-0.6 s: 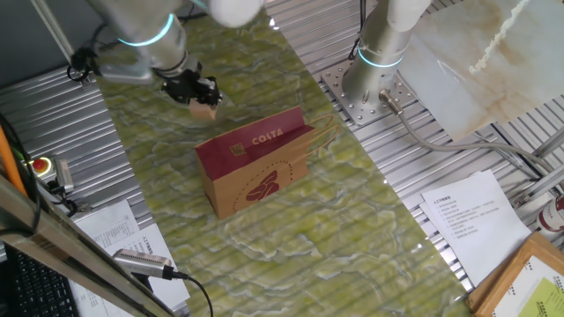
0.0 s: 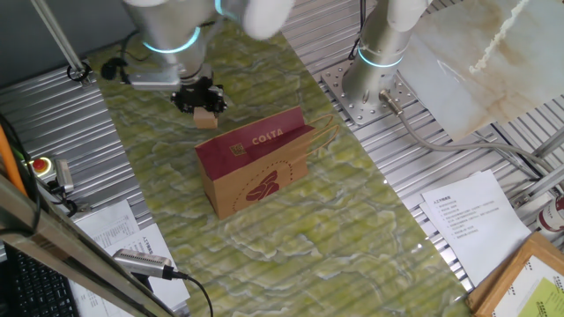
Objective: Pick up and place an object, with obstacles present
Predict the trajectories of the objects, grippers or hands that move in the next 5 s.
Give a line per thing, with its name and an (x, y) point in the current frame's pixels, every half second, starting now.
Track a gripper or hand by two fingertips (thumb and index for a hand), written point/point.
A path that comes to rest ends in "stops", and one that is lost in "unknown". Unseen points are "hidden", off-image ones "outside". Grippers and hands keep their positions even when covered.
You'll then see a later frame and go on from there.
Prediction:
small wooden block: (205, 117) (208, 118) (210, 120) (210, 123) (211, 126) (211, 129) (209, 133) (209, 138) (209, 138) (206, 140) (205, 140)
gripper: (214, 116)/(196, 116) (217, 118)/(200, 119) (219, 117)/(201, 118) (218, 118)/(201, 118) (218, 120)/(200, 122) (219, 128)/(202, 130) (216, 132)/(200, 136) (218, 134)/(202, 138) (218, 135)/(201, 139) (219, 134)/(198, 138) (219, 127)/(190, 130)

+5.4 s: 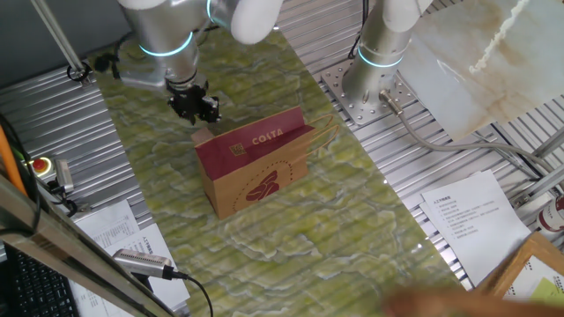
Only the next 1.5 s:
brown and maroon Costa paper bag: (256, 163) (256, 163) (275, 166) (341, 184)
human hand: outside (316, 151)/(314, 125) (326, 153)/(330, 140) (394, 175)/(401, 165)
gripper: (211, 126)/(192, 122) (198, 124)/(196, 123) (193, 122)/(193, 122) (192, 121)/(192, 121)

